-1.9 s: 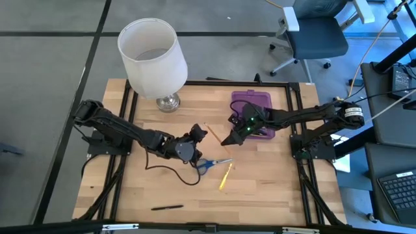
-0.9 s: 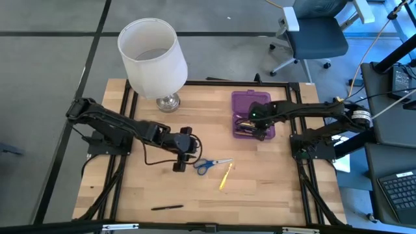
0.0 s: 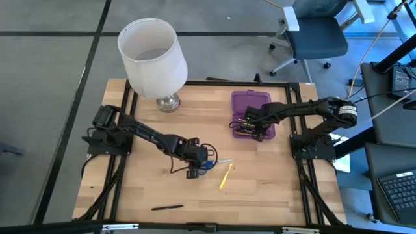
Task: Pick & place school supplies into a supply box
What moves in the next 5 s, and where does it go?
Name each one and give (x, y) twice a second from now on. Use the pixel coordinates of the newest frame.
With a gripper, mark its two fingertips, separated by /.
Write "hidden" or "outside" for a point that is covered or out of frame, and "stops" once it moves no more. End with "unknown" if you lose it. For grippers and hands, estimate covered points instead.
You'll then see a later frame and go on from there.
blue-handled scissors: (211, 164) (211, 164) (211, 164) (211, 164) (211, 164) (209, 166) (207, 166) (210, 156) (218, 145) (222, 140) (222, 138)
robot's left gripper: (202, 160)/(202, 165) (202, 159)/(203, 165) (203, 161)/(204, 171) (202, 160)/(204, 169) (199, 160)/(200, 167) (195, 160)/(195, 166) (196, 160)/(195, 162) (200, 150)/(199, 153) (209, 138)/(208, 141) (213, 132)/(212, 135) (213, 129)/(212, 132)
robot's right gripper: (259, 128)/(260, 125) (259, 129)/(261, 125) (258, 129)/(261, 125) (258, 129)/(260, 125) (258, 129)/(261, 125) (258, 129)/(260, 125) (257, 127)/(260, 124) (245, 126)/(247, 121) (235, 131)/(236, 128) (225, 137)/(226, 135) (225, 142)/(225, 140)

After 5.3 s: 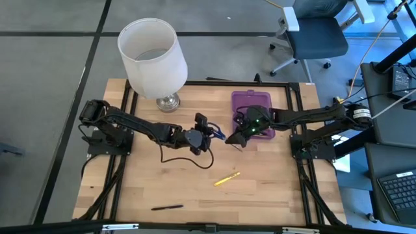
orange pencil: (251, 135) (251, 135) (251, 135) (251, 135) (251, 135) (251, 135) hidden hidden hidden hidden (255, 123)
blue-handled scissors: (222, 136) (221, 133) (221, 129) (233, 126) (249, 124) (252, 126) (252, 126) (252, 125) (252, 124) (251, 126) (249, 129)
robot's left gripper: (213, 128)/(212, 131) (212, 127)/(211, 130) (213, 131)/(211, 137) (206, 138)/(204, 145) (202, 144)/(201, 151) (200, 150)/(198, 156) stops
robot's right gripper: (225, 143)/(226, 141) (226, 142)/(226, 142) (226, 137)/(226, 137) (238, 135)/(238, 135) (260, 129)/(260, 129) (258, 130)/(258, 130) (255, 132)/(255, 132) (258, 128)/(259, 127) (258, 128)/(259, 127) (258, 130)/(258, 129) (258, 131)/(258, 131)

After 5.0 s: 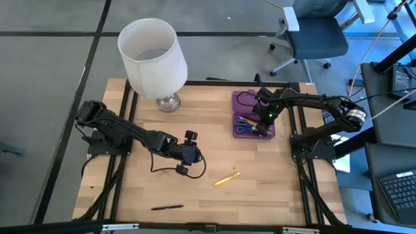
robot's left gripper: (200, 151)/(198, 157) (199, 155)/(197, 161) (196, 164)/(194, 170) (188, 179)/(187, 186) (167, 199)/(167, 204) (159, 208)/(160, 212) (165, 201)/(165, 206) (170, 205)/(169, 215) (159, 205)/(160, 214) (156, 207)/(157, 217) (159, 208)/(160, 217)
robot's right gripper: (258, 131)/(258, 131) (258, 131)/(259, 130) (260, 126)/(263, 123) (258, 116)/(260, 113) (257, 117)/(259, 113) (255, 114)/(257, 111) stops

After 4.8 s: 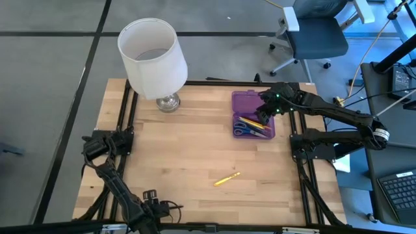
black pen: (167, 207) (167, 207) (168, 208) (176, 199) (192, 180) (214, 158) (224, 154) (227, 150) stops
robot's left gripper: (158, 209)/(158, 218) (158, 209)/(159, 218) (157, 208)/(157, 211) (161, 206)/(161, 207) (185, 182)/(185, 183) (210, 159)/(210, 160) (214, 156)/(214, 157) (218, 150)/(219, 152) stops
robot's right gripper: (254, 113)/(256, 110) (254, 113)/(256, 110) (254, 113)/(256, 110) (248, 111)/(249, 107) (240, 143)/(237, 137) (231, 155)/(229, 149) (236, 152)/(234, 147) (234, 153)/(232, 147) (231, 151)/(229, 146) (227, 153)/(226, 148) (227, 153)/(226, 148)

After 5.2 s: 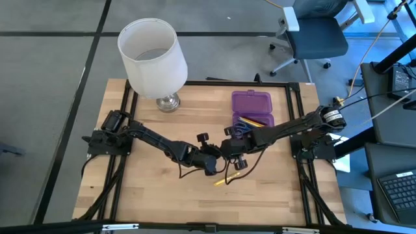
black pen: (229, 148) hidden hidden hidden (254, 126) stops
robot's left gripper: (218, 150)/(218, 151) (218, 149)/(219, 151) (218, 150)/(219, 155) (218, 153)/(219, 159) (223, 163)/(223, 169) (223, 165)/(224, 170) (222, 167)/(223, 173) (209, 162)/(209, 169) (206, 168)/(205, 174) (183, 156)/(182, 162) (172, 141)/(171, 147)
robot's right gripper: (227, 152)/(226, 149) (227, 150)/(227, 149) (239, 144)/(239, 142) (251, 130)/(252, 129) (253, 124)/(254, 123) (255, 123)/(256, 121) (254, 124)/(256, 120) (240, 147)/(239, 143) (230, 175)/(229, 169) (221, 183)/(219, 178) (221, 185)/(219, 181)

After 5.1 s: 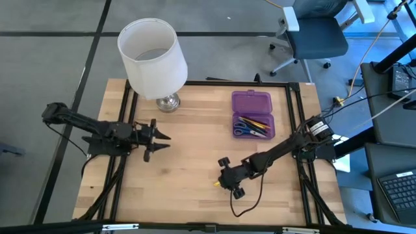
orange pencil: (255, 123) (255, 123) (255, 123) (255, 123) (255, 123) (255, 123) (255, 126) (251, 134) hidden hidden hidden
blue-handled scissors: (248, 130) (248, 130) (248, 130) (248, 130) (248, 130) (248, 130) (246, 132) (241, 140) (224, 154) (210, 166) (208, 170)
yellow pen: (227, 179) (227, 179) (232, 168) (250, 132) (258, 125) (258, 128) (255, 137) (247, 148) (228, 161) (215, 173) (213, 177)
purple supply box: (253, 115) (253, 115) (253, 115) (253, 115) (253, 115) (253, 115) (254, 118) (252, 128) (232, 140) (217, 150) (214, 153)
robot's left gripper: (171, 140)/(171, 145) (168, 131)/(168, 137) stops
robot's right gripper: (221, 185)/(219, 181) (221, 184)/(220, 181) (223, 175)/(222, 173) (243, 134)/(244, 132) (250, 126)/(250, 124) (251, 129)/(251, 127) (247, 138)/(248, 136) (240, 148)/(240, 146) (223, 165)/(223, 162) (209, 177)/(208, 175) (207, 180)/(205, 173)

